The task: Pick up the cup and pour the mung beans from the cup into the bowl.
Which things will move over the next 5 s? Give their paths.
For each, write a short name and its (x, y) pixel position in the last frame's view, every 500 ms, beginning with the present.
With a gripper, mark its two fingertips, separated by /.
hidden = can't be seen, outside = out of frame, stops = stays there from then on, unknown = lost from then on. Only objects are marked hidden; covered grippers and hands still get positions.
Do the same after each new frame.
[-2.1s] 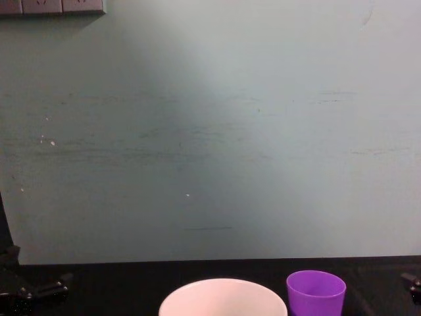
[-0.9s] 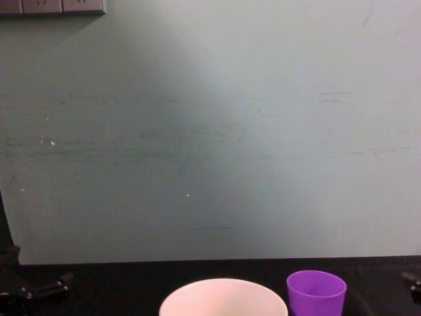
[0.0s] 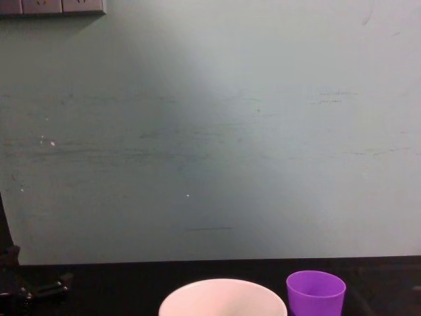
purple plastic cup: (315, 309) (315, 309) (315, 309) (314, 308) (312, 307) (313, 306) (313, 306) (313, 306) (314, 305) (325, 277) (352, 207)
robot's right gripper: outside/(418, 295) outside/(384, 302) outside/(364, 298) outside/(346, 291) outside/(334, 287) (297, 312)/(333, 284) (293, 306)/(330, 282) (293, 306)/(330, 282) (297, 303)/(325, 284) (301, 288)/(328, 271) (330, 214)/(359, 198)

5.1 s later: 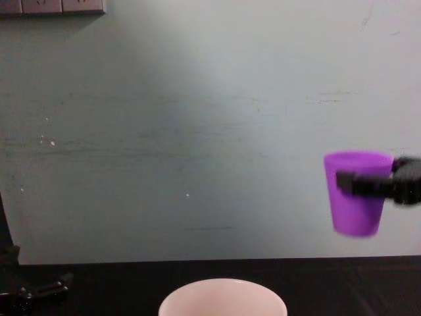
purple plastic cup: (357, 193) (370, 154) (368, 157) stops
robot's right gripper: (339, 185)/(368, 171) (353, 140)/(383, 128) (352, 142)/(382, 131) stops

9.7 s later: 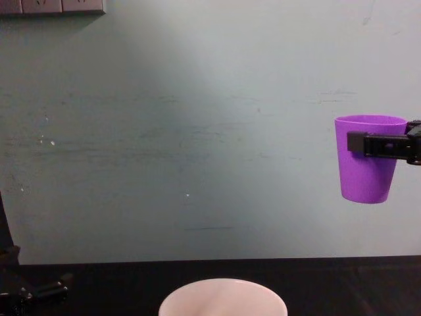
purple plastic cup: (368, 158) (368, 158) (362, 161) (331, 179) (305, 189) (289, 205) (282, 234) (278, 238) (274, 245) (269, 251) (267, 251)
mung beans: hidden hidden hidden hidden hidden hidden hidden (284, 246) (275, 257) (266, 268) (259, 276)
robot's right gripper: (351, 143)/(381, 132) (351, 143)/(381, 132) (347, 147)/(376, 135) (317, 168)/(345, 156) (289, 189)/(314, 161) (282, 224)/(291, 179) (280, 260)/(276, 210) (279, 262)/(271, 213) (275, 264)/(264, 217) (272, 271)/(256, 225) (273, 278)/(254, 234)

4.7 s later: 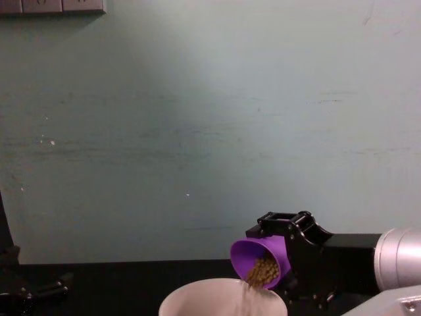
purple plastic cup: (268, 254) (267, 248) (268, 242) (269, 235) (295, 215) (311, 211) (318, 219) (325, 227) (328, 256) (329, 283) (330, 298)
mung beans: (262, 273) (257, 278) (254, 281) hidden hidden hidden hidden hidden hidden hidden hidden
robot's right gripper: (273, 275)/(255, 230) (273, 276)/(253, 233) (273, 265)/(249, 227) (277, 259)/(249, 227) (288, 240)/(278, 193) (302, 236)/(322, 203) (301, 237)/(323, 207) (308, 229)/(330, 198) (316, 249)/(337, 223) (324, 280)/(348, 263) (315, 294)/(338, 272)

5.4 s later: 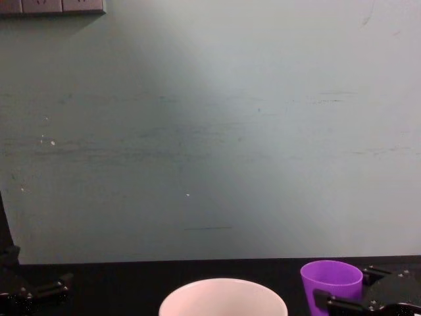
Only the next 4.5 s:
purple plastic cup: (332, 300) (330, 297) (329, 303) (328, 309) stops
robot's right gripper: (317, 299)/(342, 276) (315, 294)/(340, 272) (312, 302)/(337, 280) (314, 311)/(338, 289) (312, 315)/(340, 289) outside/(343, 286) (317, 278)/(353, 244) (363, 219)/(410, 198) outside outside

